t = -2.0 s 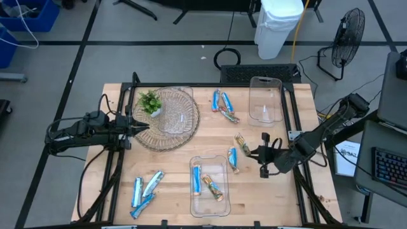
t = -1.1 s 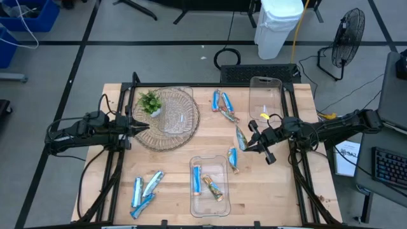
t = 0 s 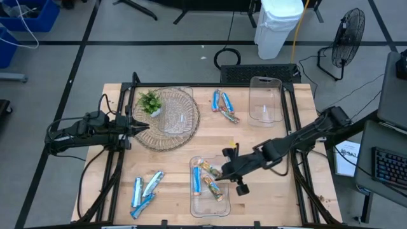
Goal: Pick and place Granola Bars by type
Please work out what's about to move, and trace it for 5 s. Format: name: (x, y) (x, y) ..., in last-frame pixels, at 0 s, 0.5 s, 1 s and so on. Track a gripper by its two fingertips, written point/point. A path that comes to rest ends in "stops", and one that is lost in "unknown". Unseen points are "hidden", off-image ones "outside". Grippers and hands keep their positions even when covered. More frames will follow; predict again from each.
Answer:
green and blue granola bar: (211, 169) (207, 177) (207, 177) (206, 177) (212, 177) (218, 176) stops
robot's right gripper: (219, 178)/(219, 178) (218, 186)/(218, 185) (218, 186)/(218, 185) (217, 185)/(217, 184) (216, 188)/(214, 183) (221, 184)/(219, 179) (238, 159)/(240, 156) (238, 168)/(241, 163) (235, 170)/(238, 164) stops

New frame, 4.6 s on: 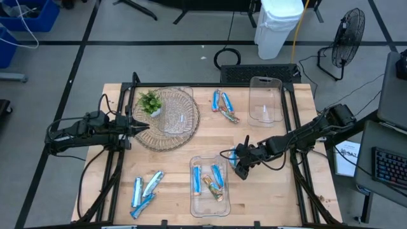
blue granola bar: (233, 160) (233, 160) (233, 160) (232, 160) (232, 161) (234, 158) (235, 149) (225, 153) (223, 156) (217, 168) (211, 176)
robot's right gripper: (233, 169)/(237, 164) (232, 171)/(235, 165) (233, 170)/(235, 165) (234, 169)/(235, 168) (234, 169)/(234, 168) (235, 168)/(235, 168) (243, 152)/(243, 152) (233, 159)/(233, 159) (230, 164)/(230, 164) (227, 174)/(227, 174) (215, 186)/(215, 186)

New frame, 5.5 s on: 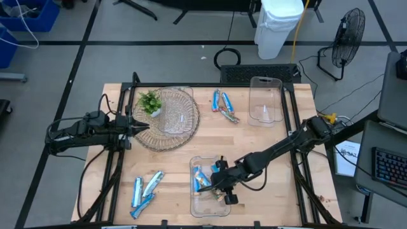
robot's left gripper: (150, 125)/(150, 127) (150, 125)/(150, 127) (150, 125)/(150, 127) (150, 125)/(150, 127) (150, 125)/(150, 127) (150, 125)/(150, 127) (150, 125)/(150, 127) (150, 125)/(150, 127) (150, 125)/(150, 127) (144, 117)/(144, 120) (139, 112)/(139, 114)
robot's right gripper: (215, 189)/(215, 189) (214, 190)/(214, 189) (214, 191)/(212, 185) (235, 154)/(235, 150) (244, 135)/(244, 131) (250, 126)/(250, 122) (256, 121)/(256, 118) stops

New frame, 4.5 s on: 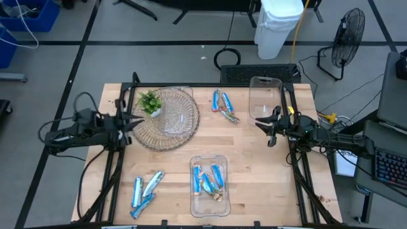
robot's left gripper: (144, 117)/(144, 120) (139, 112)/(139, 114) (155, 123)/(155, 125) (167, 140)/(167, 141) (160, 155)/(160, 156) (154, 171)/(155, 172) (155, 171)/(156, 172) (157, 169)/(158, 171) (157, 176)/(159, 179) (152, 177)/(157, 183) (147, 171)/(153, 176)

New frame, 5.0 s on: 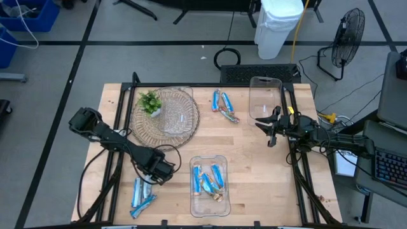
silver and blue granola bar: (148, 185) (148, 185) (148, 184) (149, 183) hidden (178, 125) (174, 97) (181, 103) (184, 113) (186, 119) (185, 119)
robot's left gripper: (147, 171)/(153, 176) (145, 171)/(152, 175) (147, 175)/(150, 176) (158, 168)/(159, 168) (173, 131)/(173, 132) (178, 117)/(178, 117) (172, 88)/(172, 88) (184, 92)/(184, 92) (189, 107)/(189, 107) (190, 113)/(190, 114) (189, 113)/(190, 114)

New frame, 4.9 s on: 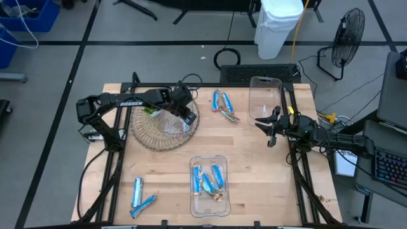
silver and blue granola bar: (137, 191) (137, 191) (137, 191) (137, 191) (137, 191) hidden hidden hidden hidden (141, 188) (154, 168)
robot's left gripper: (189, 113)/(190, 114) (189, 112)/(191, 114) (187, 109)/(189, 111) (166, 126)/(168, 129) (148, 171)/(150, 174) (138, 182)/(142, 183) (131, 190)/(139, 191) (130, 191)/(139, 193) (134, 189)/(142, 191) (144, 186)/(144, 186) (156, 169)/(156, 169)

